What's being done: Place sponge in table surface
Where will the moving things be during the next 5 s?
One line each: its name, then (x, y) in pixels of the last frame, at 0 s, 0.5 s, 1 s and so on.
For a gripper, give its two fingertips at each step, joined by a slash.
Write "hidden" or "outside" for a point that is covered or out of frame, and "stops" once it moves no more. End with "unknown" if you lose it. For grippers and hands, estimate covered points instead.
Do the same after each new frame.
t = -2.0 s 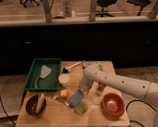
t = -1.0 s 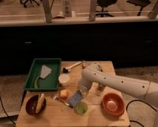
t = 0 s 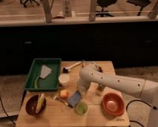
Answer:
blue sponge: (75, 98) (76, 97) (77, 96) (78, 94) (79, 94) (79, 93) stops
robot's right gripper: (78, 94)/(78, 93) (80, 93)/(79, 92) (81, 91)/(80, 90) (82, 91)/(82, 90) (85, 93)/(81, 87) (88, 96)/(80, 84) stops

